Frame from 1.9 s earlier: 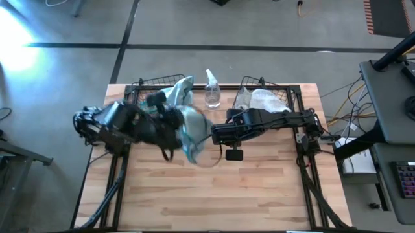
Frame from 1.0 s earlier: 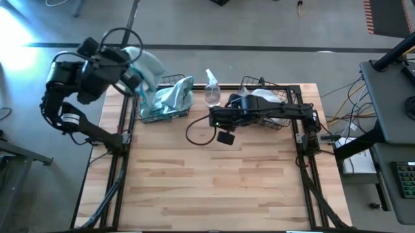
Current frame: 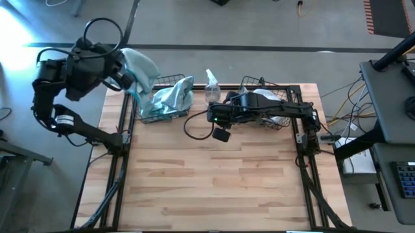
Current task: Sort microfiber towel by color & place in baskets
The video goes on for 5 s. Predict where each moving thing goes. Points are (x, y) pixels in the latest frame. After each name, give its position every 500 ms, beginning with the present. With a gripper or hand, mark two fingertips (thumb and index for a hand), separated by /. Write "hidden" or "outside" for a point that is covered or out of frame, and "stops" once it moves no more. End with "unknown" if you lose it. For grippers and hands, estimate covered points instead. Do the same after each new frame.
light teal microfiber towel: (140, 76) (145, 83) (149, 89) (151, 90) (156, 98) (150, 95) (155, 93) (158, 94) (156, 99) (152, 99) (151, 99)
robot's left gripper: (121, 53)/(121, 53) (126, 56)/(126, 56) (132, 66)/(132, 66) (141, 74)/(141, 74) (144, 80)/(144, 80) (135, 74)/(135, 74) (144, 70)/(144, 70) (149, 69)/(150, 70) (147, 73)/(151, 76) (156, 83)/(158, 86) (148, 84)/(148, 88)

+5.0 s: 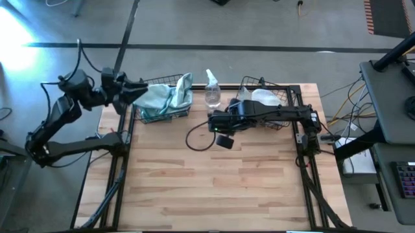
passerby's hand: outside outside outside outside outside outside (95, 50)/(92, 55) (190, 33)/(185, 38) (284, 16)/(279, 22) outside outside
robot's left gripper: (148, 84)/(148, 88) (172, 106)/(169, 109) (187, 118)/(186, 118) (187, 141)/(181, 146) (187, 160)/(181, 166) (179, 154)/(174, 160) (162, 151)/(157, 157) (151, 150)/(146, 155) (144, 147)/(138, 153) (139, 146)/(134, 152) (138, 146)/(133, 152)
robot's right gripper: (225, 125)/(226, 123) (231, 133)/(232, 131) (234, 139)/(235, 136) (235, 148)/(236, 145) (241, 154)/(242, 151) (251, 152)/(251, 149) (255, 150)/(255, 147) (255, 147)/(255, 144) (254, 146)/(255, 143) (254, 144)/(255, 142) (254, 141)/(255, 138)

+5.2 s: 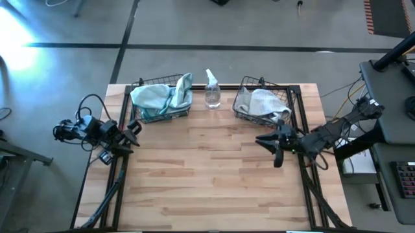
robot's left gripper: (139, 147)/(134, 152) (139, 147)/(134, 152) (139, 147)/(134, 152) (140, 147)/(135, 153) (142, 148)/(137, 154) (145, 150)/(141, 156) (149, 153)/(145, 159) (151, 157)/(148, 162) (154, 158)/(151, 164) (158, 159)/(155, 165) (159, 160)/(156, 165)
robot's right gripper: (255, 141)/(255, 138) (262, 136)/(262, 134) (271, 132)/(270, 130) (272, 135)/(272, 133) (274, 142)/(273, 139) (272, 156)/(271, 153) (273, 162)/(271, 159) (269, 165)/(267, 163) (269, 165)/(267, 163) (269, 165)/(267, 163) (266, 162)/(265, 160)

